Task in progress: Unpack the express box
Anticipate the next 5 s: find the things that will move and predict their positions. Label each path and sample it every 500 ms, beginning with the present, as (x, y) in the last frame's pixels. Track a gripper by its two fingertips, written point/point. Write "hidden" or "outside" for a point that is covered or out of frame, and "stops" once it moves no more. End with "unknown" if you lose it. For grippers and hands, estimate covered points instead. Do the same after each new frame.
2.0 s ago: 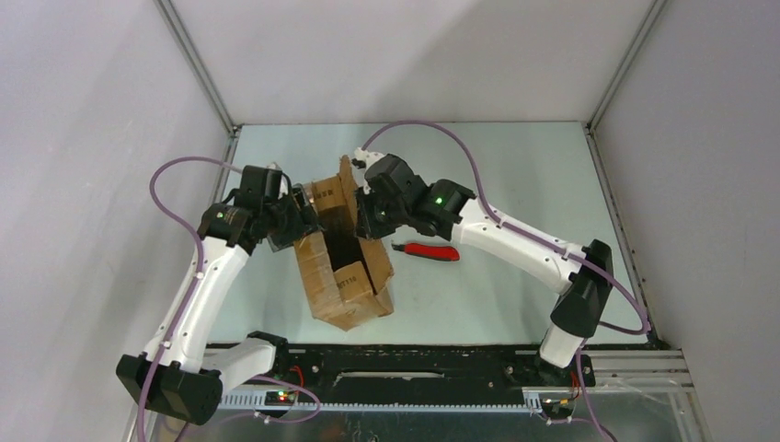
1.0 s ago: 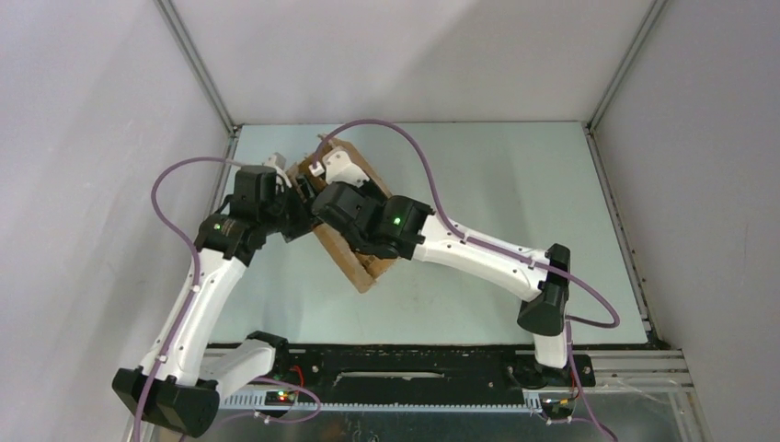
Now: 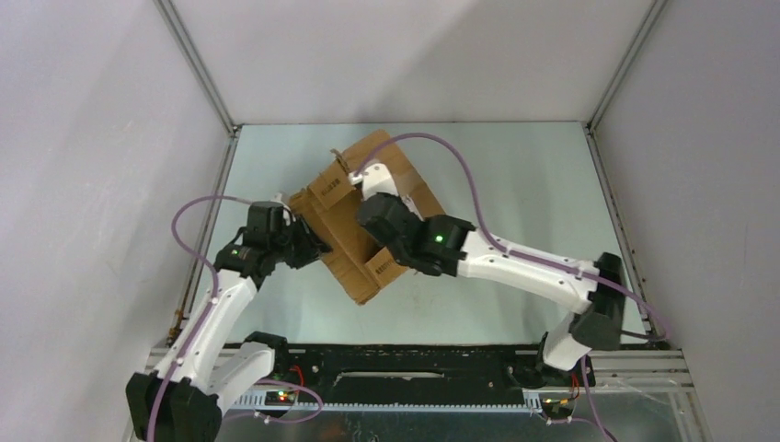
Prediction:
brown cardboard box: (367, 217) (378, 208) (376, 210) (373, 216) (379, 219) (398, 230) (414, 236) (433, 235) (442, 231) stops
robot's left gripper: (321, 254)/(329, 249) (312, 257)/(328, 246) (341, 231)/(352, 220) (355, 217)/(370, 205) (374, 211)/(387, 198) (408, 214)/(409, 213) (405, 217)/(405, 217) (381, 217)/(381, 217) (386, 235)/(396, 228) stops
robot's right gripper: (383, 212)/(384, 211) (369, 217)/(370, 216) (368, 218)/(369, 218) (360, 225)/(361, 225) (359, 225)/(360, 225) (367, 223)/(368, 222) (383, 224)/(384, 224) (403, 230)/(404, 230) (404, 233)/(409, 230) (394, 227)/(414, 222) (437, 199)/(462, 197)

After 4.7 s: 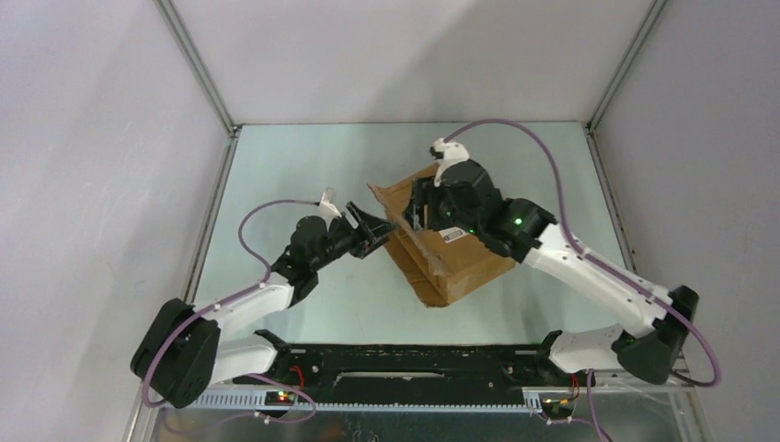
brown cardboard box: (447, 233) (447, 232) (458, 221) (454, 213) (459, 186) (467, 171) (476, 164) (485, 157) (477, 162) (452, 174) (434, 175)
robot's left gripper: (389, 236)/(398, 224) (394, 239)/(402, 229) (419, 217)/(419, 217) (428, 189)/(428, 189) (436, 172)/(436, 172) (450, 103)/(450, 103) (456, 145)/(456, 145) (442, 181)/(442, 181) (434, 200)/(434, 200) (426, 204)/(426, 204) (389, 183)/(389, 183)
robot's right gripper: (405, 212)/(429, 207) (465, 202)/(490, 203) (494, 207)/(523, 218) (506, 220)/(520, 240) (501, 207)/(505, 228) (491, 208)/(495, 232) (495, 181)/(506, 203) (497, 187)/(529, 199) (495, 182)/(533, 186) (491, 172)/(531, 172) (486, 171)/(524, 173)

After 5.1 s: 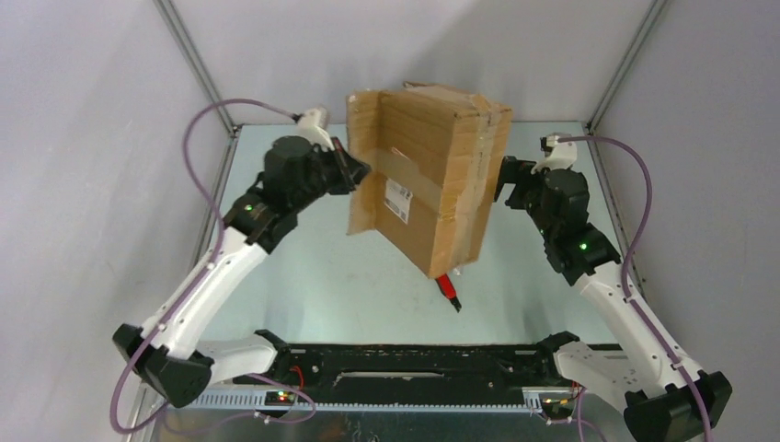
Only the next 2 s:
brown cardboard box: (430, 175) (303, 167) (288, 168) (334, 176) (342, 172)
robot's left gripper: (368, 167)/(368, 167) (310, 143)/(310, 143) (316, 164)/(316, 164) (322, 172)/(346, 173) (321, 163)/(360, 164)
robot's right gripper: (487, 173)/(524, 176) (473, 184)/(507, 187) (441, 203)/(472, 205) stops

